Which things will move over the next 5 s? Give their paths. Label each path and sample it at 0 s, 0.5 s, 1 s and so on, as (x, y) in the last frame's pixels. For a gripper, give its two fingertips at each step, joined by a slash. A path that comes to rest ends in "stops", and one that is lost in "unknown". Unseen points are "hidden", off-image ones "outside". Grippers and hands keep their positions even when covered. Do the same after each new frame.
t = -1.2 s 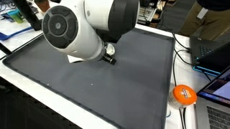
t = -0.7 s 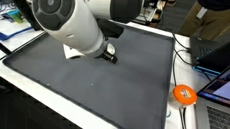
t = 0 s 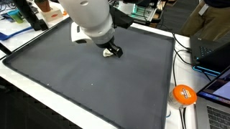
gripper: (102, 45)/(116, 55) (105, 45)/(118, 55) (103, 50)/(114, 60) (105, 35)/(115, 45) (105, 31)/(115, 41) (107, 32)/(116, 42) (108, 31)/(118, 39) (105, 32)/(118, 39) (105, 32)/(120, 36) stops

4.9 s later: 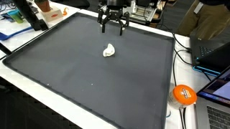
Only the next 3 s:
gripper: (105, 33)/(121, 36) (106, 29)/(124, 32) (110, 36)/(124, 40) (110, 37)/(124, 41) (109, 39)/(123, 45) (109, 42)/(121, 49) (110, 36)/(122, 43)

